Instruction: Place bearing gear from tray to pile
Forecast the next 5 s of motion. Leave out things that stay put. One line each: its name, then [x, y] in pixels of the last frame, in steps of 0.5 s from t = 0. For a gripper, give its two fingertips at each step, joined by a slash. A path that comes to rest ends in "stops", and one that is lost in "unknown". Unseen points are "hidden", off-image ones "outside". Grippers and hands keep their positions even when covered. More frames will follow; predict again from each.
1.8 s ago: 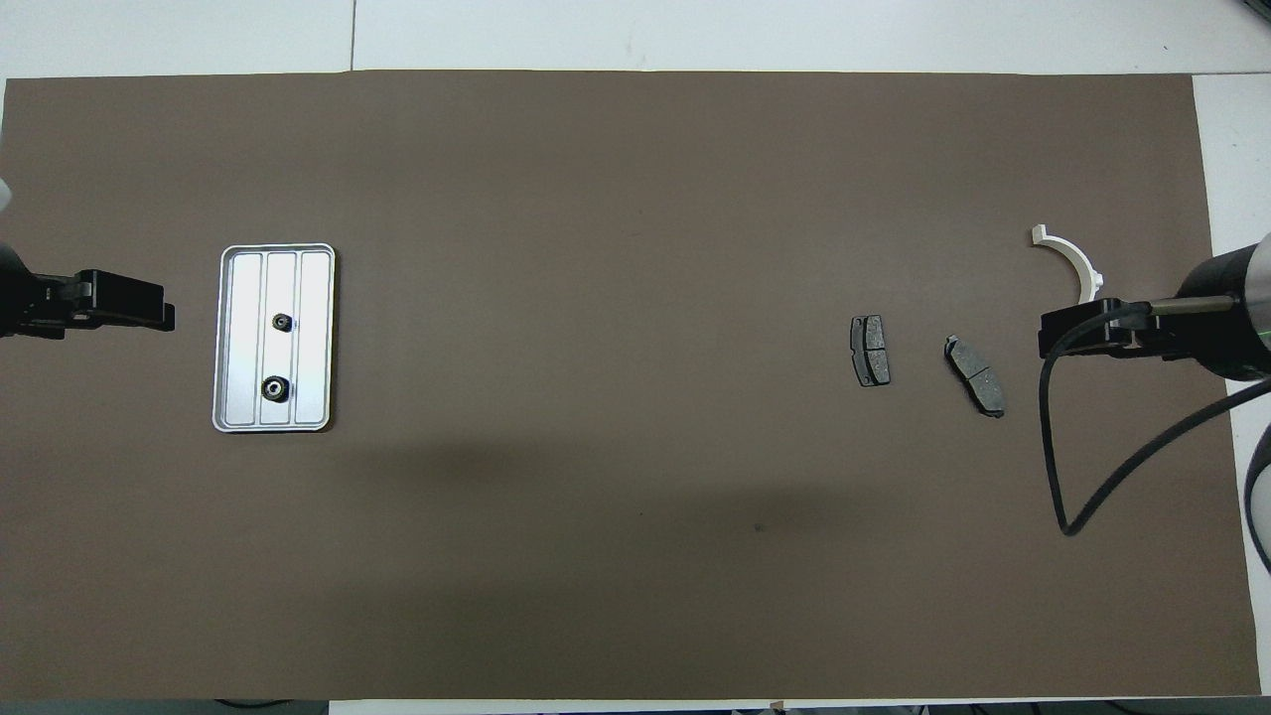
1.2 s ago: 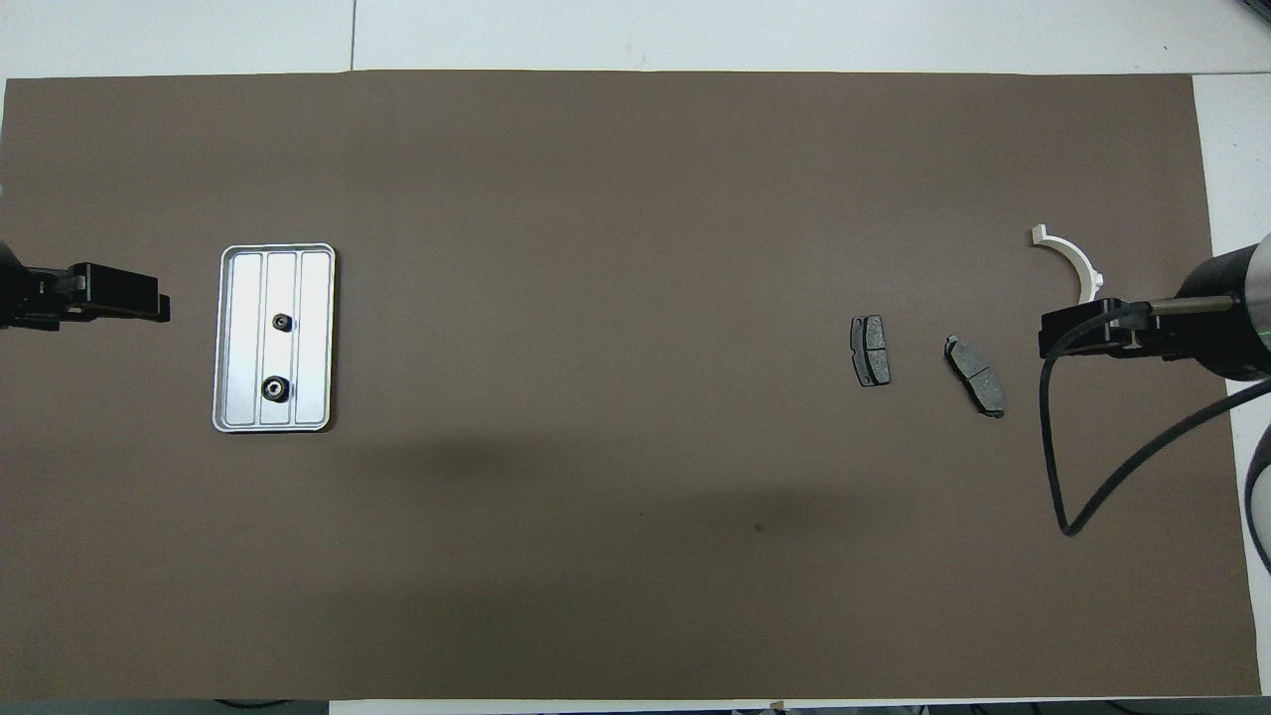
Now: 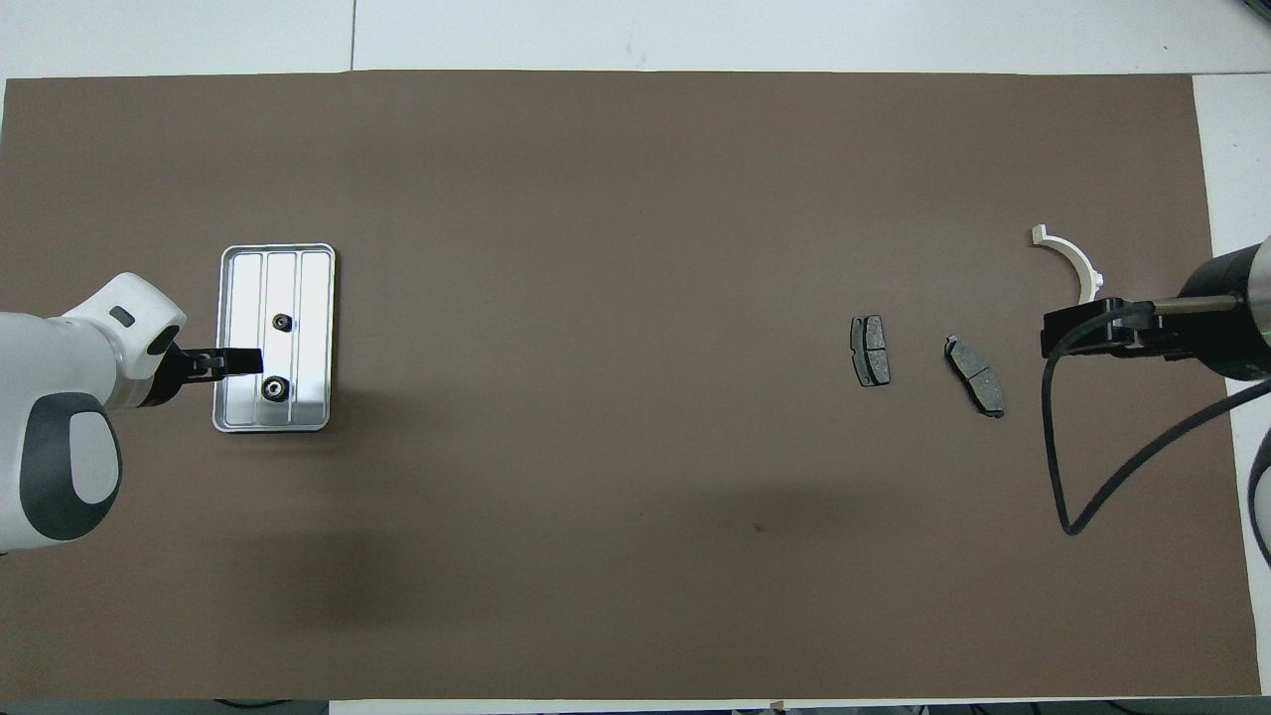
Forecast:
larger black bearing gear: [276, 389] [276, 389] [276, 389] [276, 389] [277, 388] [251, 348] hidden hidden hidden hidden hidden
robot's left gripper: [253, 359]/[179, 368] [283, 362]/[212, 371] [293, 376]/[225, 385] [295, 383]/[234, 391] [285, 382]/[260, 386] [269, 353]/[243, 358] [333, 274]/[302, 282] [529, 320]/[502, 330] [560, 316]/[537, 326] [571, 310]/[548, 320] [576, 316]/[553, 326]
robot's right gripper: [1166, 346]/[1051, 343] [1167, 347]/[1052, 345] [1169, 350]/[1055, 346] [1162, 354]/[1049, 351] [1101, 340]/[1002, 337] [1073, 326]/[981, 320] [1085, 325]/[993, 318] [1096, 324]/[1003, 315] [1061, 304]/[975, 296] [972, 299]/[894, 289] [941, 301]/[866, 287]

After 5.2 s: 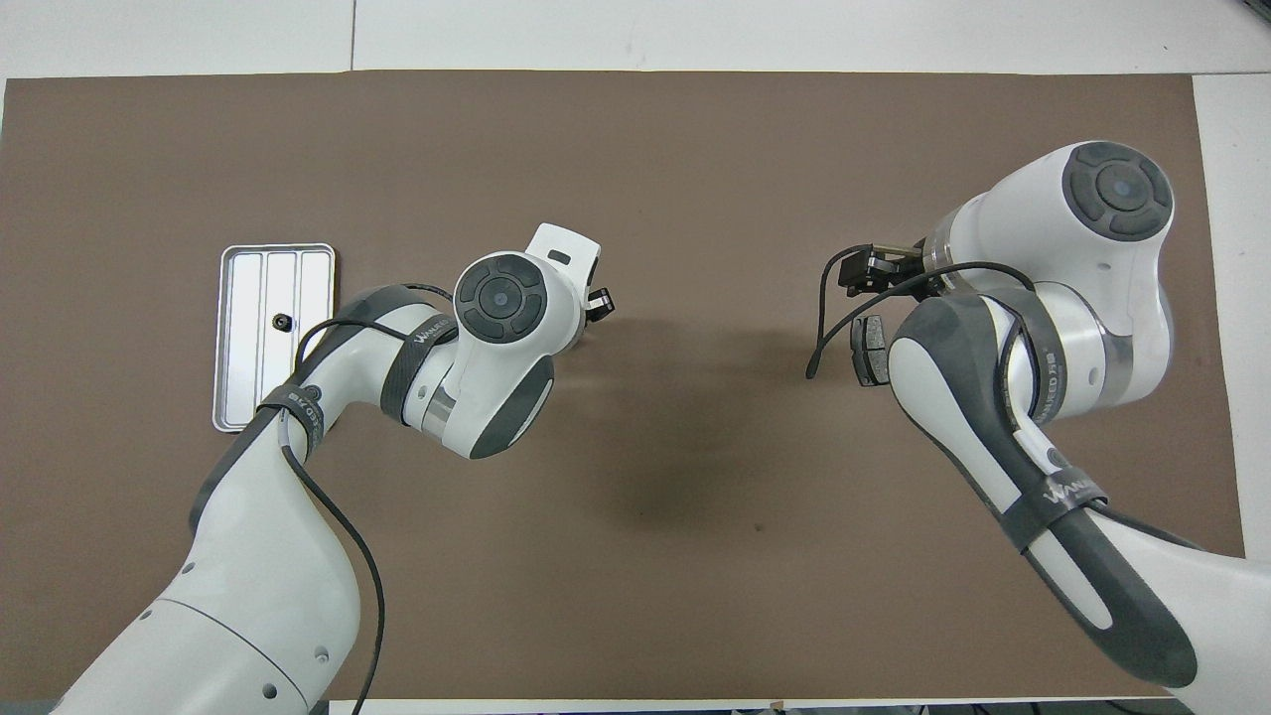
robot's left gripper: [576, 317]/[553, 326] [530, 294]/[473, 315] [265, 255]/[181, 273] [263, 276]/[189, 289] [295, 305]/[231, 317] [305, 321]/[247, 332] [286, 318]/[268, 321] [232, 264]/[211, 268] [313, 250]/[290, 255] [311, 249]/[288, 254] [376, 257]/[353, 263]
robot's right gripper: [930, 304]/[855, 287] [912, 309]/[837, 290] [800, 335]/[727, 311] [698, 339]/[629, 310] [624, 340]/[562, 308] [596, 348]/[535, 320] [595, 346]/[536, 319] [593, 341]/[543, 318] [576, 330]/[554, 320] [629, 303]/[605, 294] [896, 202]/[864, 204]

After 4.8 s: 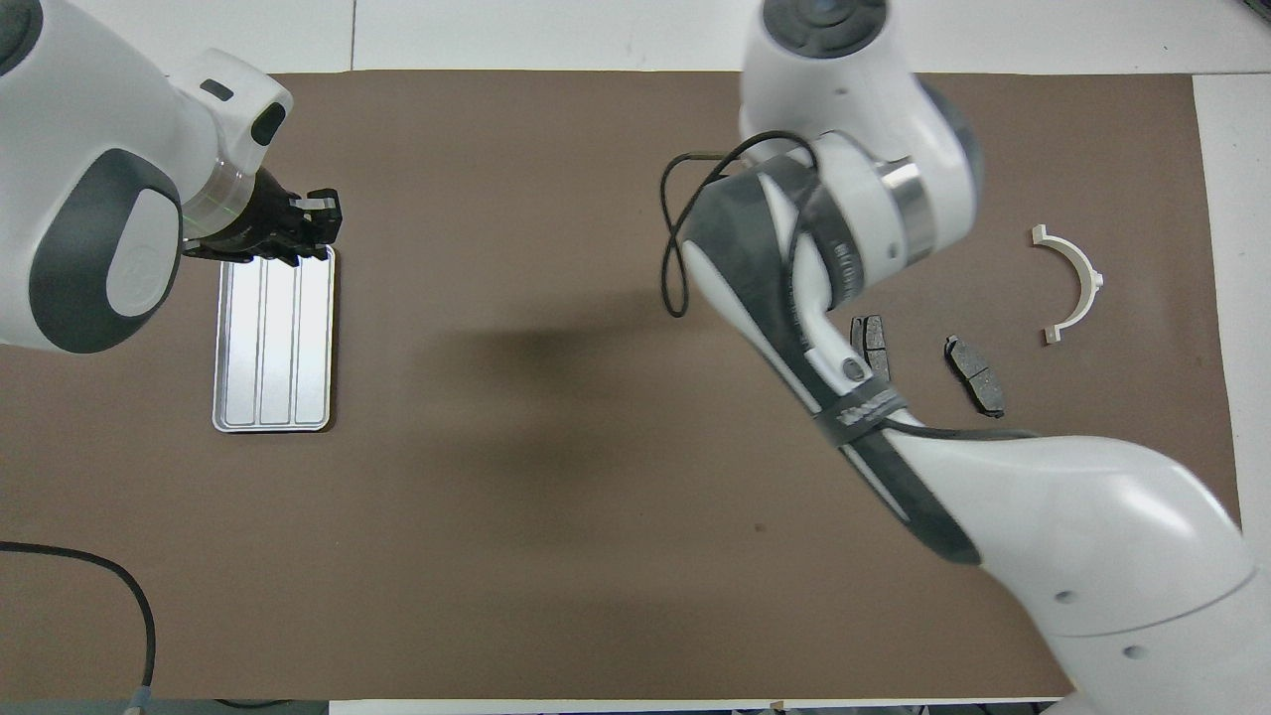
robot's left gripper: [318, 248]/[295, 253] [527, 286]/[506, 293] [596, 301]/[578, 307] [593, 315]/[576, 321] [595, 323]/[579, 329] [596, 324]/[576, 330] [536, 278]/[467, 300] [264, 199]/[176, 224] [85, 305]/outside [129, 367]/[17, 382] [72, 330]/outside
robot's right gripper: [802, 227]/[771, 225] [955, 208]/[926, 211] [944, 239]/[919, 241] [935, 241]/[910, 243] [967, 237]/[897, 245] [962, 247]/[878, 254] [871, 287]/[787, 276] [703, 352]/[630, 323] [622, 345]/[558, 314] [605, 338]/[546, 309] [605, 335]/[551, 308]

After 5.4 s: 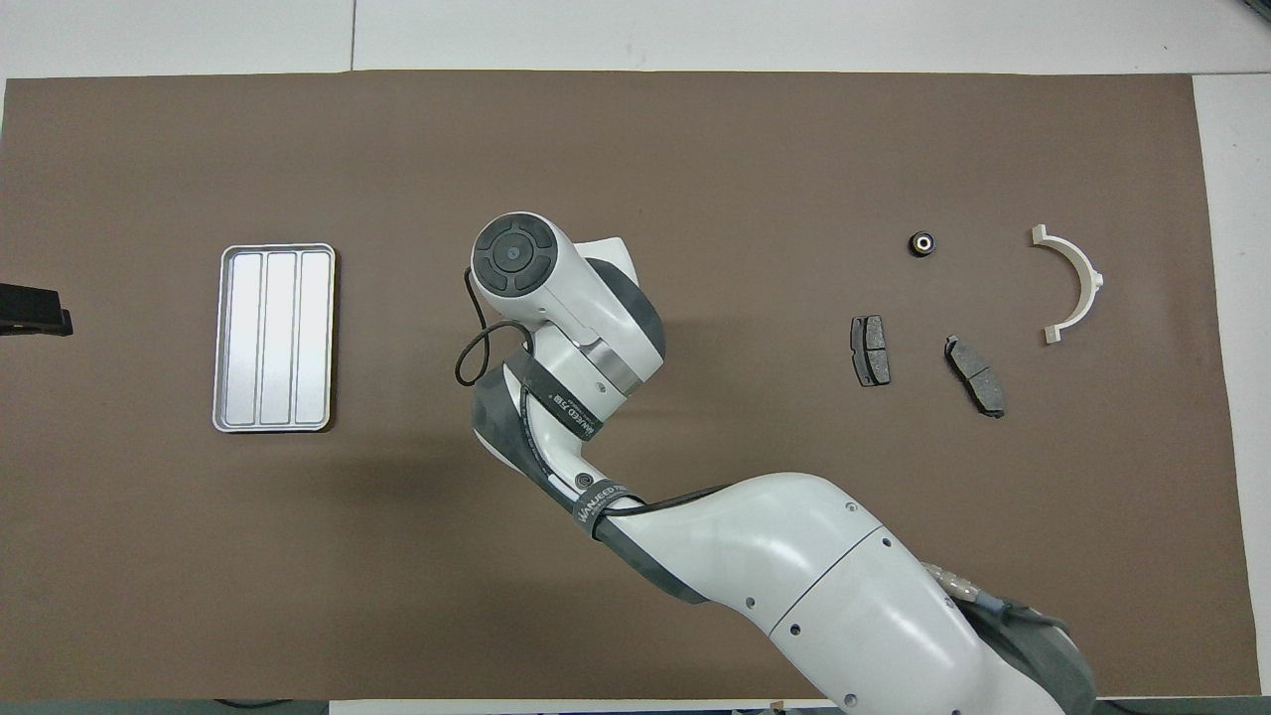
robot's left gripper: [54, 321]/outside [70, 308]/outside [78, 320]/outside [78, 328]/outside [86, 332]/outside [125, 330]/[19, 348] stops
robot's right gripper: [594, 329]/[559, 312] [584, 322]/[570, 315] [750, 241]/[732, 239] [883, 212]/[865, 213] [873, 233]/[856, 234] [871, 236]/[854, 237] [899, 230]/[834, 230] [939, 213]/[865, 213] [1028, 231]/[940, 235] [1159, 340]/[1047, 352] [1212, 404]/[1090, 416]

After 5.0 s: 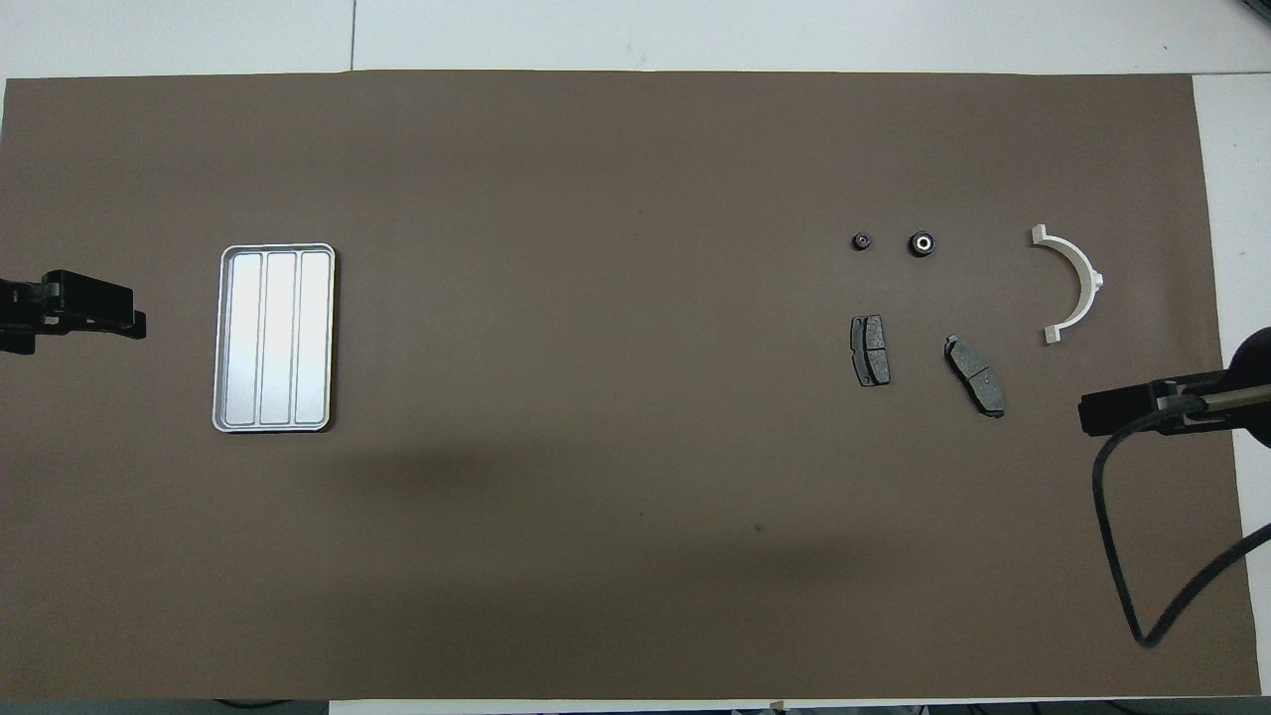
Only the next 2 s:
robot's right gripper: [1212, 405]/[1090, 416] [1189, 388]/[1074, 398] [1194, 378]/[1079, 387] [1193, 365]/[1078, 375] [1193, 365]/[1078, 374]

